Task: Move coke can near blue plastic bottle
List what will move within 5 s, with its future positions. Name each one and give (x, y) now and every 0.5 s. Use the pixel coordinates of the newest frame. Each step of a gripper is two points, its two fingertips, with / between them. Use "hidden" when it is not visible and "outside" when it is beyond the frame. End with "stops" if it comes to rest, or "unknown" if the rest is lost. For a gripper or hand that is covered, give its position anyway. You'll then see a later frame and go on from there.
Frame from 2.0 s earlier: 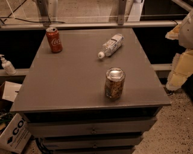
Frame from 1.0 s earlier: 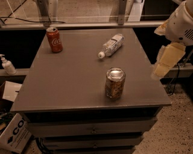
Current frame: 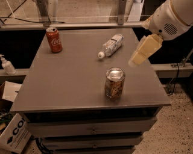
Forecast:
robot gripper with yellow fingers: (132, 64)/(133, 57) (120, 59)/(122, 53) (105, 51)/(107, 46) (93, 43)/(96, 38) (88, 34)/(91, 29) (84, 25)/(87, 20) (85, 33)/(86, 26) (84, 48)/(85, 41) (77, 54)/(79, 48) (70, 54)/(72, 48) (65, 48)/(67, 42)

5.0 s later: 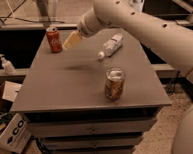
red coke can: (54, 40) (54, 40) (54, 40) (54, 40) (54, 40) (55, 39) (55, 39) (64, 35) (77, 28) (86, 26) (94, 27)
robot gripper with yellow fingers: (65, 48)/(67, 42) (59, 48)/(61, 41) (54, 48)/(57, 40) (50, 47)/(53, 38) (50, 44)/(53, 37) (50, 42)/(53, 37) (51, 42)/(53, 36) (59, 38)/(62, 32) (72, 32)/(74, 26) (81, 30)/(83, 24) (89, 31)/(91, 25)

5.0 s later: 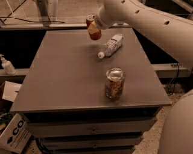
red coke can: (94, 27) (104, 25) (113, 25) (119, 28) (120, 32) (122, 37) (120, 40) (118, 43) (117, 45) (118, 45) (119, 45)
clear plastic bottle with blue label: (112, 46) (112, 46) (112, 46) (112, 46) (112, 46) (112, 46) (110, 45) (108, 45) stops
robot gripper with yellow fingers: (89, 31)/(91, 25) (99, 29)/(101, 23) (107, 29)/(109, 23) (113, 32)/(115, 26) (115, 36)/(117, 30) (117, 41)/(118, 34) (115, 44)/(116, 38) (113, 46)/(114, 40) (112, 48)/(113, 42) (111, 49)/(113, 41) (109, 53)/(112, 40)

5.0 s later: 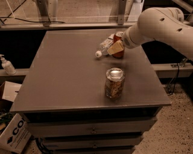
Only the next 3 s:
robot gripper with yellow fingers: (109, 53)/(112, 40) (108, 56)/(111, 40) (112, 58)/(115, 42) (114, 61)/(117, 45) (113, 61)/(116, 45) (124, 59)/(127, 49) (135, 57)/(138, 53)

